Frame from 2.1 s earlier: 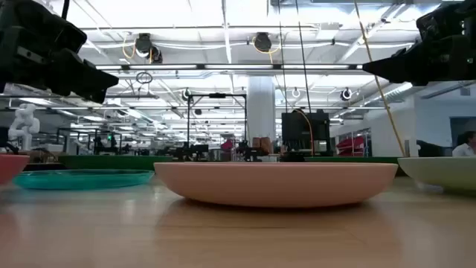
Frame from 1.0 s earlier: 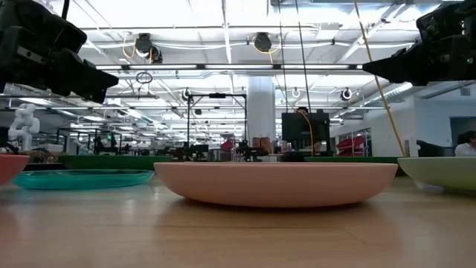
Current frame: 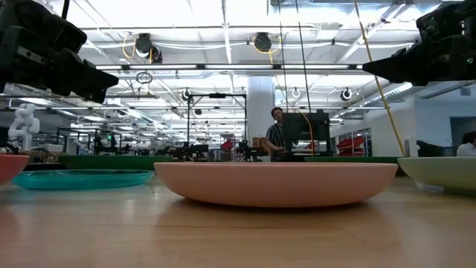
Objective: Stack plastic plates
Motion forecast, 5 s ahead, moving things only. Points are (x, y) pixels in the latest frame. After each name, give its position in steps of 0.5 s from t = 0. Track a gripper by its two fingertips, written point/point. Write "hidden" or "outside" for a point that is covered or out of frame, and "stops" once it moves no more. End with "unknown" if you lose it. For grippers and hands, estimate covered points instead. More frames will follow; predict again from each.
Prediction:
robot's left gripper: (117, 82)/(117, 81) (121, 84)/(121, 84) (130, 82)/(130, 82) (124, 11)/(124, 11) outside (217, 39)/(218, 39) (269, 88)/(269, 88) (298, 117)/(298, 116) (302, 130)/(303, 129) (297, 136)/(307, 131) (306, 129)/(307, 133)
robot's right gripper: (366, 73)/(364, 74) (365, 74)/(363, 74) (362, 49)/(361, 53) (350, 33)/(349, 38) (327, 31)/(327, 35) (327, 27)/(327, 31) (330, 23)/(330, 26) stops

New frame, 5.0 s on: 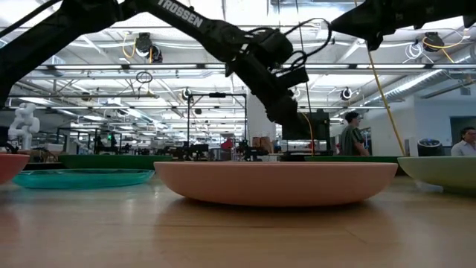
dark green plate: (361, 165) (361, 165) (361, 165) (361, 165) (361, 161) (362, 157) (362, 153) (342, 150) (322, 146) (277, 126) (230, 111)
robot's left gripper: (306, 129)/(307, 133) (319, 116)/(319, 121) (325, 124)/(327, 127) (329, 136)/(331, 140) (327, 147)/(331, 151) (328, 153)/(332, 158) (327, 163)/(330, 168) (330, 165)/(330, 165) (336, 138)/(336, 138) (300, 114)/(300, 114) (240, 89)/(240, 89)
robot's right gripper: (330, 23)/(330, 27) (332, 19)/(332, 22) (332, 19)/(332, 22) (332, 19)/(332, 22) (332, 19)/(332, 22) (332, 19)/(332, 23) (332, 19)/(332, 23) (332, 19)/(332, 23) (332, 19)/(332, 23) outside/(339, 2) outside

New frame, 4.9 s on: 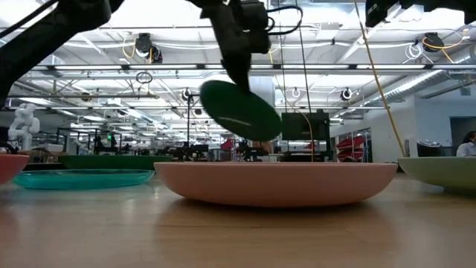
dark green plate: (240, 111) (189, 112) (137, 112) (111, 126) (102, 136) (105, 138) (108, 149) (113, 160) stops
robot's left gripper: (247, 94)/(247, 94) (208, 57)/(208, 57) (158, 89)/(158, 89) (139, 118)/(139, 118) (133, 124)/(134, 124) (133, 124)/(134, 125) (132, 126)/(135, 127) (155, 102)/(159, 102) (155, 40)/(155, 35) (143, 43)/(142, 40) (143, 42)/(143, 40)
robot's right gripper: outside outside outside outside outside outside outside (325, 3)/(324, 8) (279, 45)/(281, 48) (240, 43)/(242, 45) (234, 81)/(234, 83)

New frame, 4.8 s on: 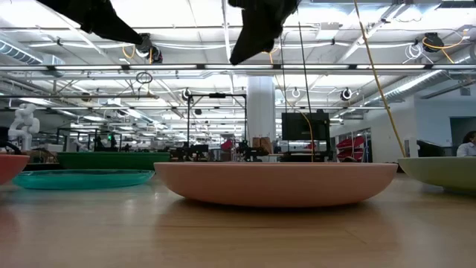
light pink plate: (276, 184) (276, 184) (276, 184) (276, 184) (276, 184) (276, 184) (243, 184) (222, 143) (204, 102) (175, 108) (152, 117)
robot's left gripper: (143, 42)/(143, 40) (144, 40)/(144, 39) (144, 40)/(143, 39) (144, 41)/(143, 40) (144, 41)/(143, 40) (144, 41)/(143, 40) (144, 41)/(143, 40) (144, 40)/(143, 39) (149, 27)/(150, 26) (150, 20)/(151, 19) (150, 20)/(151, 20)
robot's right gripper: (230, 63)/(231, 65) (230, 101)/(230, 102) (227, 111)/(228, 114) (236, 114)/(235, 121) (230, 151)/(229, 154) (227, 168)/(227, 170) (223, 170)/(223, 171) (239, 126)/(239, 127) (228, 97)/(228, 97) (201, 110)/(201, 110) (181, 121)/(181, 121)

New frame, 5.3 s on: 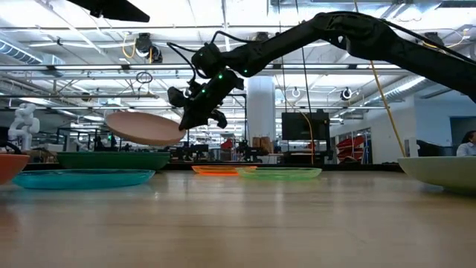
pale sage green plate: (448, 174) (448, 174) (448, 174) (448, 174) (448, 174) (448, 174) (448, 174) (448, 174) (448, 174) (448, 174) (412, 159)
robot's left gripper: (150, 20)/(151, 20) (150, 20)/(151, 20) (149, 22)/(150, 22) (148, 28)/(148, 27) (146, 32)/(146, 31) (145, 33)/(146, 31) (147, 29)/(147, 28) (153, 6)/(154, 5) (153, 1)/(155, 1) stops
robot's right gripper: (180, 130)/(181, 130) (178, 129)/(181, 131) (173, 123)/(177, 125) (202, 113)/(205, 115) (267, 110)/(270, 112) (304, 95)/(302, 96) (425, 116)/(427, 119) (447, 130)/(437, 128) (444, 164)/(434, 160) (433, 176)/(425, 173) (430, 163)/(429, 163)

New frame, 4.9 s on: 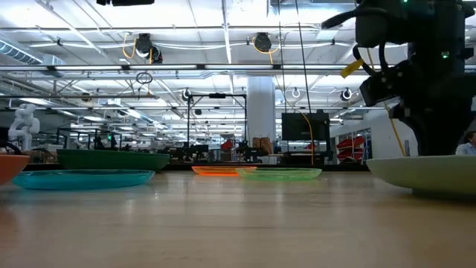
pale sage green plate: (434, 175) (326, 98) (214, 83) (177, 106) (165, 124) (153, 143) (141, 149) (129, 152) (122, 153) stops
robot's left gripper: (153, 0)/outside (153, 3)/(155, 2) outside outside/(155, 1) outside/(155, 1) outside/(155, 0) outside/(155, 1) (154, 1)/(156, 1) (149, 24)/(151, 19) (131, 60)/(133, 54) (132, 63)/(133, 57)
robot's right gripper: (430, 170)/(430, 170) (340, 110)/(340, 110) (252, 98)/(252, 98) (213, 115)/(213, 115) (192, 135)/(193, 135) (186, 132)/(190, 135) (181, 129)/(187, 133) (182, 116)/(188, 119) (216, 117)/(221, 118) (267, 116)/(269, 116) (252, 115)/(254, 116)

